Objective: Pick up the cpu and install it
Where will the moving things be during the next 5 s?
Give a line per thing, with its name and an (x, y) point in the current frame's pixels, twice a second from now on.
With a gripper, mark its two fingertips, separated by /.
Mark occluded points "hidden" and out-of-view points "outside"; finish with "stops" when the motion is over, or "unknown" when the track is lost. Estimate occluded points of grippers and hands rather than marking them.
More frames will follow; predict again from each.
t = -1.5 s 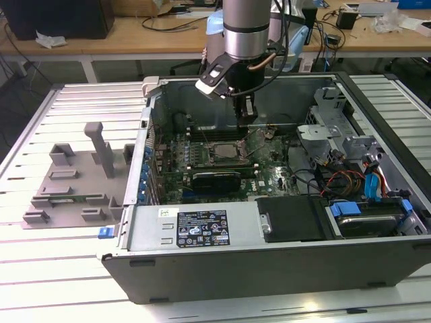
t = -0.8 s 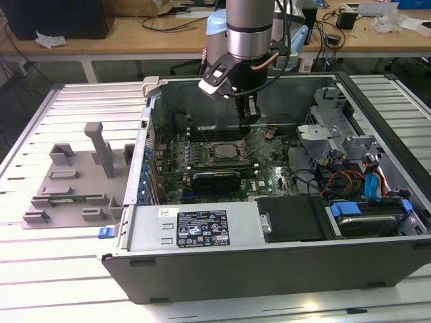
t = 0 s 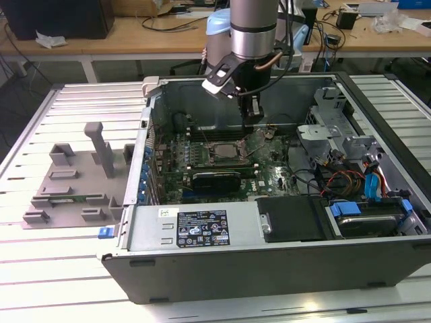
metal CPU socket load plate: (253, 143) (253, 143) (253, 143) (253, 143) (253, 143) (253, 143) (253, 143) (253, 143) (252, 142) (248, 141) (245, 140)
gripper: (247, 134)/(247, 133) (250, 133)/(250, 133) (253, 133)/(253, 133) (257, 133)/(257, 133) (262, 133)/(262, 133) (268, 133)/(268, 133) (273, 133)/(272, 133) (273, 138)/(273, 137) (272, 139)/(272, 138) (264, 138)/(264, 138) (254, 137)/(254, 136)

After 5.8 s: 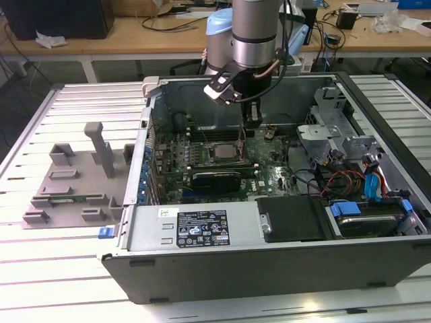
metal CPU socket load plate: (241, 139) (236, 143) (231, 146) (226, 149) stops
gripper: (249, 137)/(249, 137) (247, 138)/(247, 138) (245, 138)/(245, 138) (245, 138)/(245, 138) (243, 138)/(243, 138) (241, 138)/(241, 138) (239, 139)/(239, 138) stops

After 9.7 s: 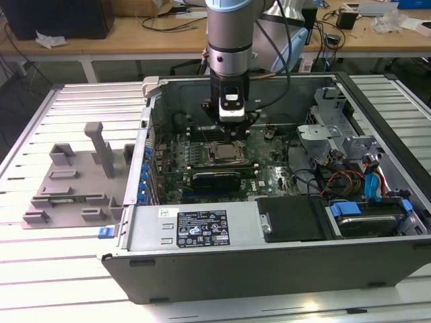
gripper: (230, 141)/(230, 141) (230, 142)/(230, 142) (230, 142)/(230, 142) (230, 143)/(230, 143) (230, 143)/(230, 143) (228, 144)/(228, 144) (227, 146)/(226, 146) (226, 147)/(225, 147) (221, 149)/(220, 149) (215, 150)/(215, 150) (215, 150)/(215, 150)

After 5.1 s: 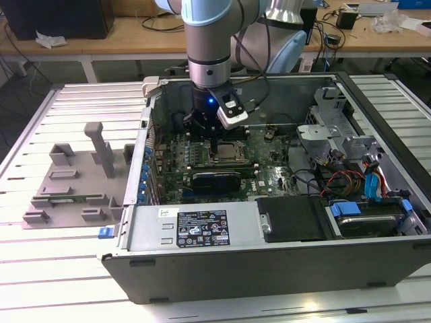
gripper: (215, 150)/(214, 150) (214, 152)/(214, 152) (214, 152)/(214, 152) (214, 152)/(214, 152) (214, 151)/(214, 151) (214, 146)/(214, 146) (214, 145)/(214, 145) (225, 144)/(225, 144) (226, 145)/(225, 145) (226, 141)/(226, 141) (226, 140)/(226, 140)

